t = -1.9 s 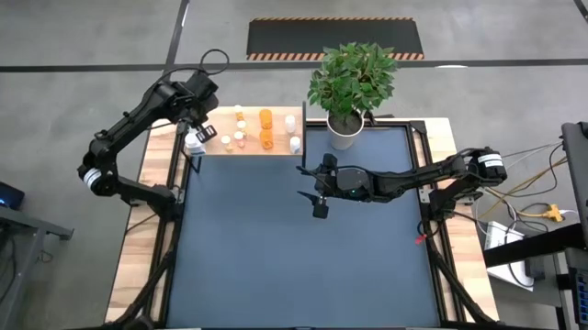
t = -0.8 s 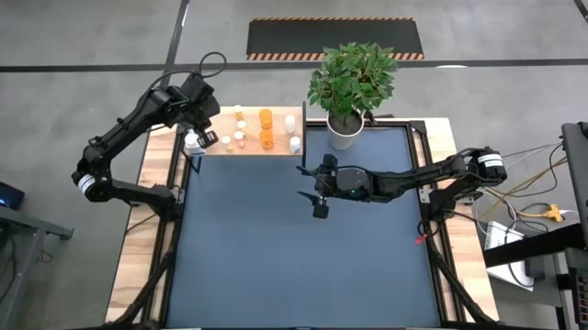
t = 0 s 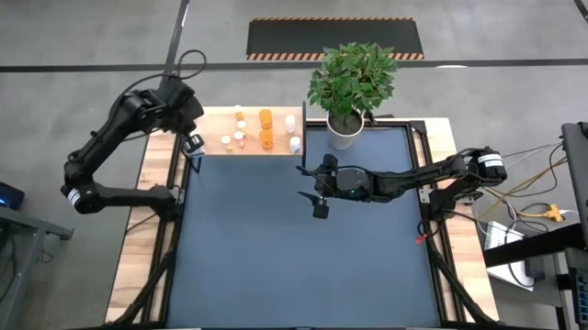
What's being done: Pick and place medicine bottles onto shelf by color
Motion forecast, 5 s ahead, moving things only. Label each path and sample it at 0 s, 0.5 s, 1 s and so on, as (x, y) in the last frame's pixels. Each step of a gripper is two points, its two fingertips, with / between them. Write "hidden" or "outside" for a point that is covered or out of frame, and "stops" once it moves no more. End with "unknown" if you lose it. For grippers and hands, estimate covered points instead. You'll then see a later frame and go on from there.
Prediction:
robot's left gripper: (195, 124)/(195, 124) (209, 149)/(209, 149) (198, 154)/(198, 154) (196, 152)/(196, 152) (204, 123)/(204, 123) (185, 139)/(185, 139) (212, 135)/(212, 135) (222, 139)/(222, 139) (227, 142)/(227, 142) (230, 141)/(230, 141) (224, 150)/(224, 150)

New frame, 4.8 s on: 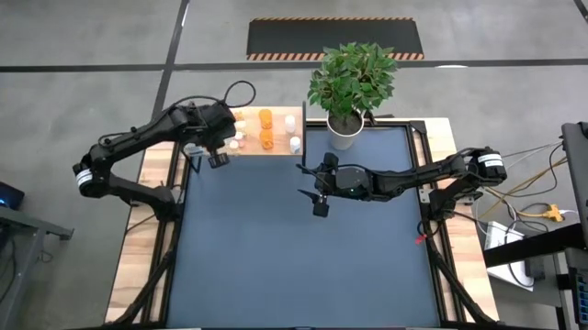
robot's left gripper: (222, 139)/(222, 139) (230, 151)/(230, 151) (233, 150)/(233, 150) (230, 148)/(230, 148) (243, 118)/(243, 118) (243, 122)/(243, 122) (241, 116)/(241, 116) (234, 104)/(234, 104) (238, 105)/(238, 105) (236, 109)/(236, 109) (242, 115)/(242, 115)

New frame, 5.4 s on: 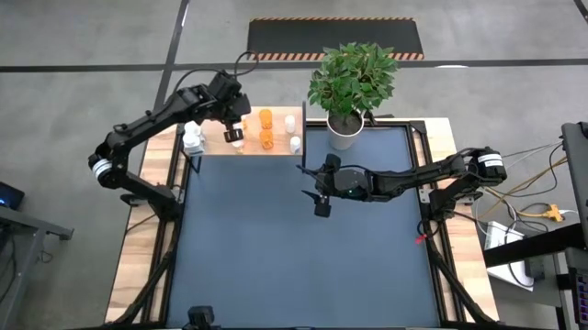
robot's left gripper: (241, 114)/(241, 114) (258, 162)/(258, 162) (242, 198)/(242, 198) (237, 187)/(237, 187) (235, 184)/(235, 184) (227, 179)/(227, 179) (227, 180)/(227, 180) (227, 180)/(227, 180) (227, 180)/(227, 180) (227, 180)/(227, 180) (230, 187)/(230, 187)
robot's right gripper: (302, 189)/(306, 174) (313, 190)/(316, 175) (345, 178)/(350, 163) (342, 172)/(347, 158) (316, 154)/(317, 153) (305, 145)/(306, 144) (298, 143)/(298, 143) (298, 143)/(298, 143) (296, 143)/(296, 143) (294, 143)/(295, 143) (314, 176)/(314, 176)

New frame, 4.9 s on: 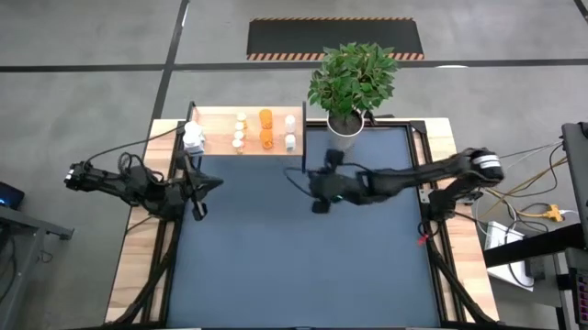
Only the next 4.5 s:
robot's left gripper: (228, 183)/(228, 183) (231, 199)/(231, 199) stops
robot's right gripper: (306, 170)/(306, 170) (346, 170)/(347, 170) (372, 172)/(372, 172) stops

